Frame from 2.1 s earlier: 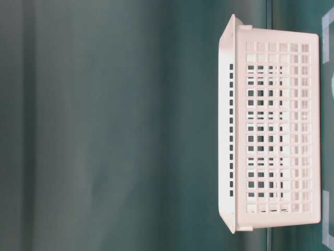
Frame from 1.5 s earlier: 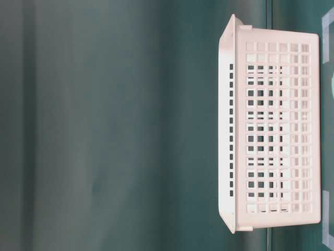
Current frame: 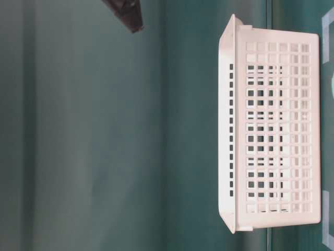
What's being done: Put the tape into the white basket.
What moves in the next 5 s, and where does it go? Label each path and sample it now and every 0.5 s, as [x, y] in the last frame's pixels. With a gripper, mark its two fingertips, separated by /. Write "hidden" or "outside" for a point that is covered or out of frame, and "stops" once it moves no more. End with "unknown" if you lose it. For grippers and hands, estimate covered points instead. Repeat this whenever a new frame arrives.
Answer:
robot's right gripper: outside/[134, 24] [118, 42]/[150, 55] [116, 86]/[161, 81] [173, 117]/[214, 95] [190, 113]/[228, 85] [166, 114]/[198, 80] [193, 59]/[200, 15] [206, 64]/[215, 14] [235, 82]/[242, 29] [265, 98]/[272, 44] [275, 106]/[283, 45]

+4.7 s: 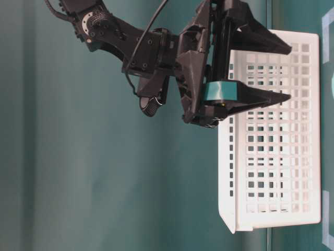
teal tape roll: [333, 85] [333, 85] [333, 85] [333, 85] [333, 85] [333, 81] [333, 77] [323, 80] [286, 86] [239, 93] [214, 94]
robot's right gripper: [272, 106]/[280, 49] [280, 106]/[287, 44] [301, 110]/[311, 47] [318, 114]/[329, 50] [330, 115]/outside outside outside [324, 104]/[331, 60] [276, 105]/[284, 61] [226, 116]/[234, 74] [201, 116]/[208, 74]

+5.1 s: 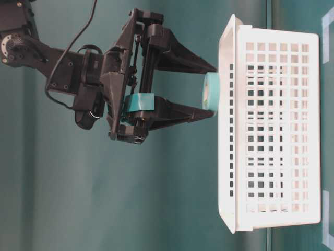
teal tape roll: [211, 93] [202, 92] [205, 93] [289, 93] [303, 93] stops
robot's right gripper: [200, 114]/[206, 74] [192, 109]/[198, 74] [196, 111]/[201, 77] [195, 118]/[203, 70] [196, 119]/[204, 70] [198, 131]/[209, 78] [191, 134]/[198, 80] [218, 121]/[216, 68] [204, 153]/[213, 106] [187, 149]/[200, 120] [180, 149]/[190, 131]

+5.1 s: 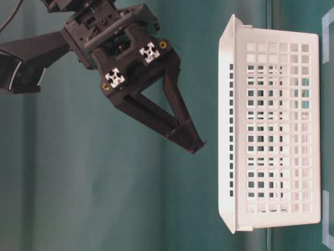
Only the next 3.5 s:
robot's right gripper: [178, 147]/[187, 131] [144, 88]/[157, 84] [129, 7]/[144, 22] outside outside outside outside outside

